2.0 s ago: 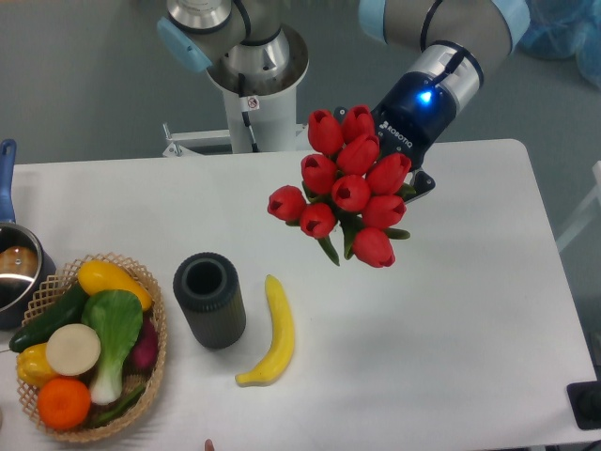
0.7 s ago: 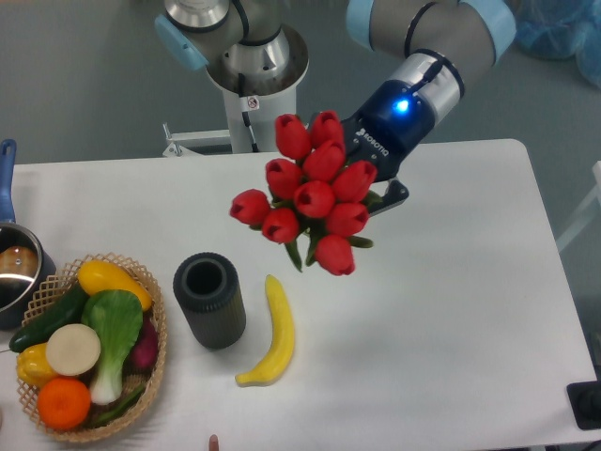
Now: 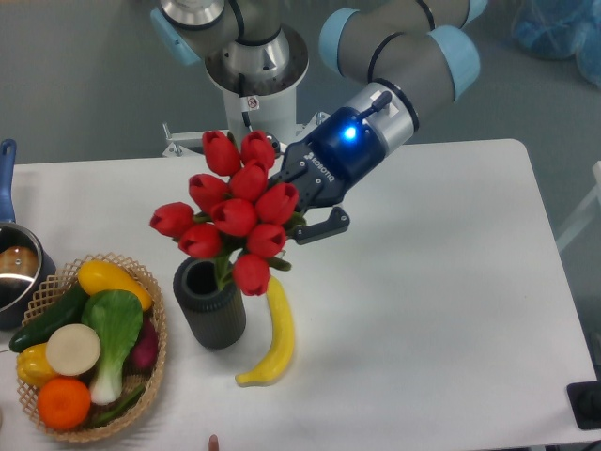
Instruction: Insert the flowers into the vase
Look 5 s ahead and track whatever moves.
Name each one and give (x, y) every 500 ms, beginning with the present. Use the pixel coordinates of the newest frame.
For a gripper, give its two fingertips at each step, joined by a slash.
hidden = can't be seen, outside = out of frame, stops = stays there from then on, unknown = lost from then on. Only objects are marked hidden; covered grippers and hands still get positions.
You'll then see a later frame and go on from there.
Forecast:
red tulip bouquet: (230, 212) (208, 185) (185, 166) (164, 166) (165, 178) (167, 188) (167, 198) (166, 207) (168, 222) (169, 232) (169, 239)
gripper: (249, 252)/(226, 226) (222, 233)/(202, 206) (198, 216)/(180, 188) (178, 219)/(161, 192) (178, 227)/(162, 200) (186, 241)/(170, 214) (187, 247)/(171, 220) (181, 251)/(165, 224) (185, 263)/(170, 237) (188, 270)/(172, 244) (185, 276)/(171, 251)

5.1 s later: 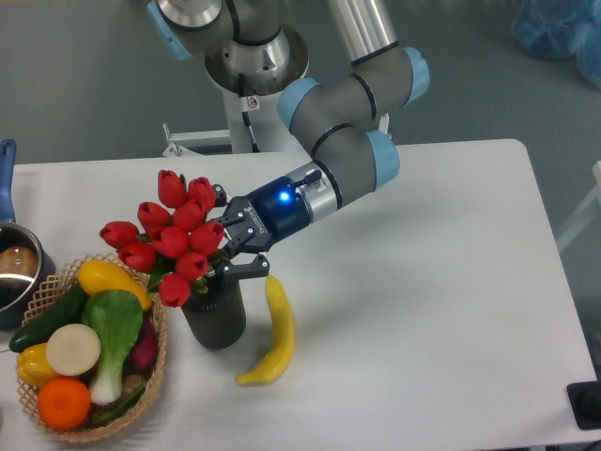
red tulip bouquet: (169, 240) (175, 247) (180, 255) (187, 259) (188, 258) (192, 255) (196, 254) (201, 256) (199, 264) (196, 267) (194, 268)
gripper: (185, 276)/(171, 251) (189, 280)/(174, 255) (193, 286)/(179, 262) (199, 290)/(185, 266) (199, 290)/(185, 266) (202, 292)/(185, 264) (211, 296)/(187, 256) (214, 296)/(189, 256) (229, 301)/(196, 252) (258, 285)/(222, 240) (302, 263)/(260, 225)

